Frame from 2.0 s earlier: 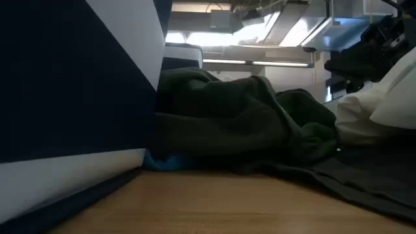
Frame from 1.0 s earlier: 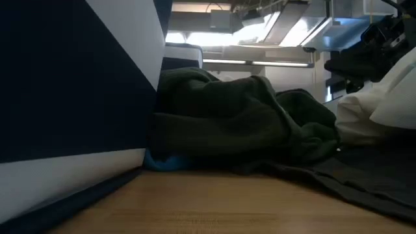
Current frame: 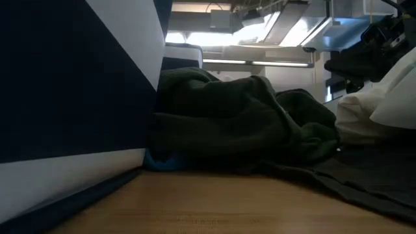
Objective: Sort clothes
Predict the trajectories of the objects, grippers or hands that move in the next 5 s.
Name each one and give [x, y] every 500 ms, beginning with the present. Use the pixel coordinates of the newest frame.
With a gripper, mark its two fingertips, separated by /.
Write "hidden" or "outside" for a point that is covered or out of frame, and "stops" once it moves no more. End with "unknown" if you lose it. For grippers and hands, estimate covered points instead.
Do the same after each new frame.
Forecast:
robot's left gripper: [100, 59]/[100, 59] [100, 59]/[100, 59] [100, 59]/[100, 59] [100, 57]/[100, 57] [99, 27]/[99, 27] [104, 24]/[104, 24] [108, 32]/[108, 32] [105, 20]/[105, 20] stops
robot's right gripper: [325, 67]/[324, 69] [325, 67]/[324, 69] [325, 67]/[324, 69] [325, 65]/[324, 67] [320, 53]/[319, 54] [314, 34]/[313, 36] [285, 9]/[284, 11] [258, 5]/[258, 16] [252, 43]/[252, 47] [250, 69]/[249, 69] [242, 101]/[242, 95]

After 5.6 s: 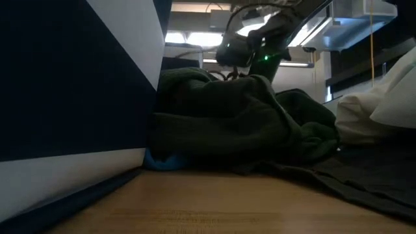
pale pink garment: hidden hidden [252, 79] [253, 73] [254, 62] [255, 52] [238, 42] [217, 41] [204, 50] [209, 58] [215, 63]
robot's right gripper: [236, 143]/[237, 132] [241, 141]/[241, 140] [244, 99]/[245, 98] [251, 54]/[252, 53] [249, 16]/[251, 16] outside outside outside [170, 24]/[171, 25] [172, 33]/[179, 34] [197, 9]/[206, 7]

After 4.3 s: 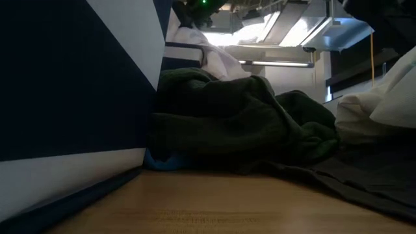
pale pink garment: [205, 55] [214, 63] [216, 64] [216, 64] [216, 64] [216, 64] [216, 64] [214, 64] [217, 57] [205, 40] [185, 32]
robot's right gripper: [172, 32]/[175, 32] [178, 21]/[187, 20] [231, 13]/[237, 15] [252, 44]/[256, 44] [253, 81]/[255, 81] [238, 52]/[241, 54] [220, 80]/[228, 76] [217, 87]/[224, 81] [222, 60]/[222, 59] outside outside

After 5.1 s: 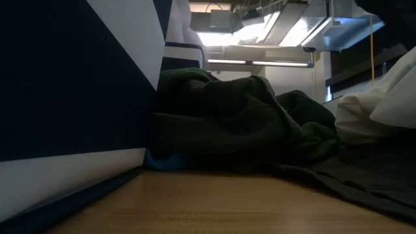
pale pink garment: [181, 31] [170, 34] [175, 33] [177, 31] hidden hidden hidden hidden hidden hidden hidden
robot's left gripper: [106, 21]/[106, 21] [106, 21]/[106, 21] [106, 21]/[106, 21] [105, 19]/[105, 19] [105, 18]/[105, 18] [105, 18]/[105, 18] [105, 18]/[105, 18] [103, 14]/[103, 14] stops
robot's right gripper: outside outside [176, 16]/[186, 23] [185, 34]/[198, 39] [210, 33]/[220, 39] [255, 0]/[259, 10] outside outside outside outside outside

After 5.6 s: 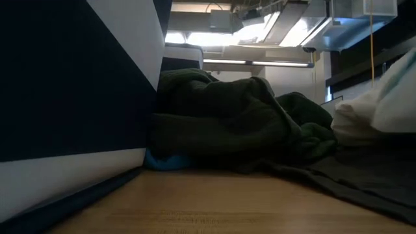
teal cloth: [403, 77] [355, 59] [307, 42] [259, 25] [174, 7] hidden hidden hidden hidden hidden hidden
white cloth: [381, 110] [370, 111] [359, 112] [348, 113] stops
robot's right gripper: outside outside outside outside outside outside outside outside outside outside [349, 36]/[342, 38]

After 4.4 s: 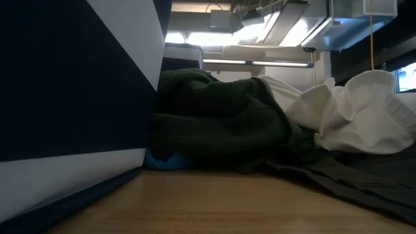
white cloth: [348, 113] [348, 113] [348, 114] [349, 116] [351, 120] [352, 87] [303, 38] [261, 25] [227, 18] [203, 21] [183, 23]
robot's right gripper: outside [336, 21]/[329, 25] [364, 83]/[355, 81] [335, 124]/[331, 115] [326, 133]/[324, 131] [321, 91]/[321, 91] [284, 9]/[284, 9] outside outside outside [181, 13]/[185, 15]

